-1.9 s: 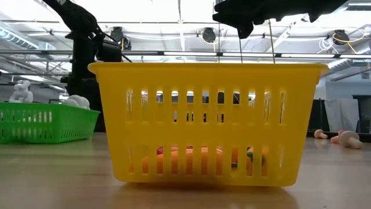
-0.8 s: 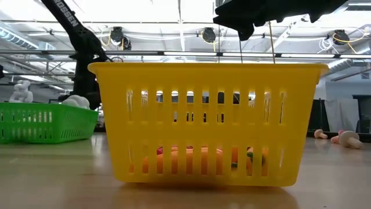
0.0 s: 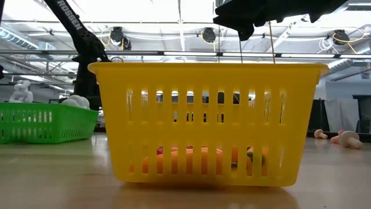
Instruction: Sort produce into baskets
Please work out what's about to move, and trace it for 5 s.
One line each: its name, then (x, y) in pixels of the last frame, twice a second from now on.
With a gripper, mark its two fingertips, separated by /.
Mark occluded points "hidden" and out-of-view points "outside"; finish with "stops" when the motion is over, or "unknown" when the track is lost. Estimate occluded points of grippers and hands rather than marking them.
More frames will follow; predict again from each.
robot's left gripper: (74, 130)/(82, 131) (72, 131)/(80, 133) (74, 131)/(81, 133) (77, 131)/(82, 132) (85, 120)/(89, 120) (81, 77)/(84, 71) outside outside outside outside (109, 73)/(94, 66)
robot's right gripper: (214, 13)/(212, 21) (214, 13)/(212, 20) (214, 13)/(212, 20) (214, 12)/(212, 20) (214, 12)/(212, 20) (214, 11)/(212, 19) (214, 10)/(212, 19) (214, 10)/(212, 18) (214, 13)/(212, 22) (216, 19)/(214, 28) (263, 56)/(262, 64)

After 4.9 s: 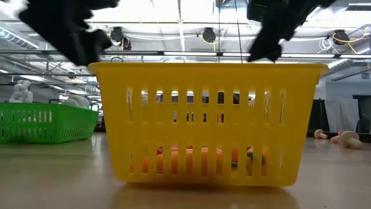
small cream toy mushroom: hidden hidden hidden hidden hidden hidden hidden hidden (209, 4) (190, 5) (174, 5)
robot's left gripper: (96, 74)/(77, 64) (136, 43)/(130, 37) (154, 7)/outside outside outside outside outside outside outside (139, 10)/outside outside
robot's right gripper: (247, 54)/(245, 61) (325, 79)/(326, 85) outside outside outside outside outside outside (245, 14)/(235, 16) (178, 4)/(178, 7) outside/(163, 12)

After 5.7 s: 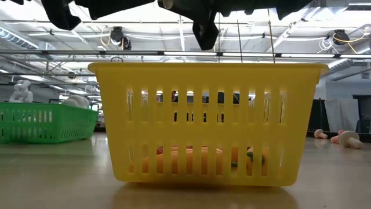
small cream toy mushroom: (167, 2) (168, 3) (169, 4) (170, 4) (166, 7) (155, 16) hidden hidden hidden hidden hidden
robot's left gripper: outside outside outside outside outside (124, 1)/(121, 2) outside outside outside (39, 31)/(29, 13) (131, 59)/(131, 54)
robot's right gripper: outside/(158, 3) outside/(158, 4) outside/(159, 7) outside/(160, 6) outside/(162, 20) outside/(169, 16) outside/(171, 21) outside/(173, 18) outside/(176, 25) (192, 18)/(186, 44) (192, 50)/(189, 60)

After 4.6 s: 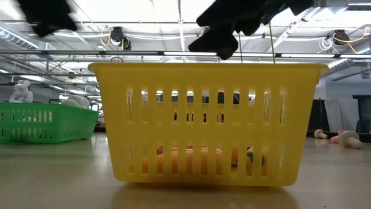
robot's left gripper: (73, 28)/(66, 11) (138, 64)/(139, 60) (147, 74)/(148, 72) (150, 47)/(151, 43) (148, 52)/(147, 48) (141, 58)/(139, 54) (134, 70)/(132, 67) (119, 70)/(117, 67) (110, 76)/(110, 75) stops
robot's right gripper: (196, 25)/(189, 49) (190, 54)/(188, 63) (195, 89)/(203, 94) (189, 109)/(201, 112) (187, 123)/(199, 124) (190, 129)/(200, 129) (193, 129)/(197, 129) (191, 124)/(192, 124) (152, 78)/(152, 78) (28, 12)/(28, 12) outside

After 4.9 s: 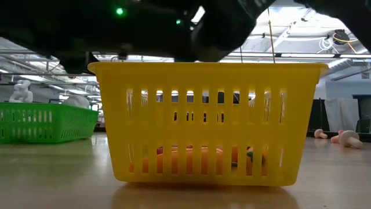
beige-capped toy mushroom: (350, 139) (350, 139) (350, 139) (350, 139) (350, 139) (350, 139) (350, 139) (350, 139) (349, 139) (346, 138) (343, 138)
robot's right gripper: outside outside outside outside outside (252, 28)/(248, 33) (310, 78)/(310, 83) (343, 106)/(337, 109) (352, 124)/(338, 124) (355, 140)/(342, 136) (347, 137)/(346, 137)

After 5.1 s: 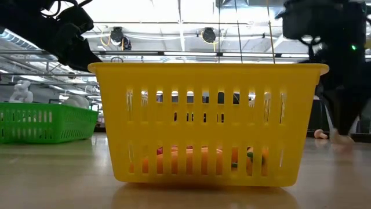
beige-capped toy mushroom: (342, 138) (239, 59) (114, 11) hidden hidden hidden hidden hidden hidden hidden hidden
robot's left gripper: (111, 73)/(111, 71) (111, 73)/(111, 71) (111, 72)/(111, 71) (110, 73)/(110, 71) (110, 73)/(110, 71) (110, 73)/(110, 71) (110, 73)/(110, 71) (110, 73)/(110, 71) (104, 83)/(104, 81) (82, 99)/(86, 100) (82, 99)/(86, 100)
robot's right gripper: (341, 133)/(341, 133) (239, 55)/(239, 55) (140, 6)/(140, 6) outside outside outside outside (110, 31)/(109, 39) (183, 73)/(181, 77) (189, 107)/(189, 108) (195, 124)/(195, 124)

